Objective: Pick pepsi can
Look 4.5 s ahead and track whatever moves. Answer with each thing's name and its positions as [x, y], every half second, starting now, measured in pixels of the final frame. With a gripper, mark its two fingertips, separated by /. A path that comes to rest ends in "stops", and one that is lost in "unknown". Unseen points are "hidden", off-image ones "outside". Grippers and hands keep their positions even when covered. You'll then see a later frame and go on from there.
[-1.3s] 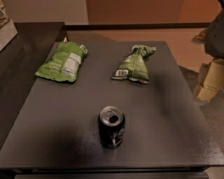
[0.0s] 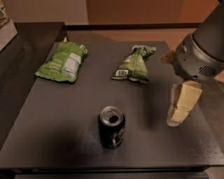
dark blue Pepsi can: [112, 127] [112, 127] [112, 127] [112, 127] [112, 127] [109, 121] [107, 114] [102, 95] [98, 73] [96, 58]
robot gripper: [159, 61]/[172, 124] [139, 72]/[154, 137] [121, 82]/[137, 147] [110, 89]/[128, 148] [99, 96]/[120, 148] [98, 104]/[110, 135] [96, 99]/[107, 127] [91, 78]/[100, 107] [89, 53]/[96, 85] [87, 35]/[93, 70]

